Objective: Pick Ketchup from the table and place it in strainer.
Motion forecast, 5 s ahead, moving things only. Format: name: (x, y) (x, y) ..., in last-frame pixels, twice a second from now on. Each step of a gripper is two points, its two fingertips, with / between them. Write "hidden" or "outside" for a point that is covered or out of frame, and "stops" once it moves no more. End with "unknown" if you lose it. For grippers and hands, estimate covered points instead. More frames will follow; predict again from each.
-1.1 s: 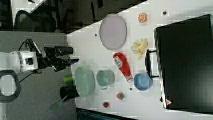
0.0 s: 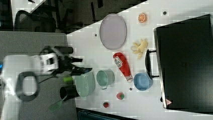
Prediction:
red ketchup bottle: (122, 66) (122, 66) (122, 66) (122, 66) (122, 67) (121, 67) (110, 67) (98, 67) (86, 74) (74, 81) (74, 83)
black two-finger gripper: (92, 69)/(82, 60) (103, 64)/(96, 59) (114, 59)/(110, 59) (122, 63)/(117, 62) (124, 64)/(118, 63) (127, 66)/(120, 64) (116, 65)/(109, 64) (104, 65)/(97, 64) (92, 73)/(86, 72) (79, 81)/(74, 80) (78, 84)/(73, 82)

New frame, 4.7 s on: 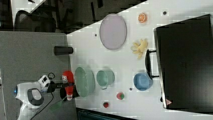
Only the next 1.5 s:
red ketchup bottle: (69, 84) (79, 82) (83, 82) (84, 82)
black two-finger gripper: (74, 85)/(69, 83) (80, 83)/(76, 82) (81, 82)/(76, 79) (81, 81)/(74, 77)

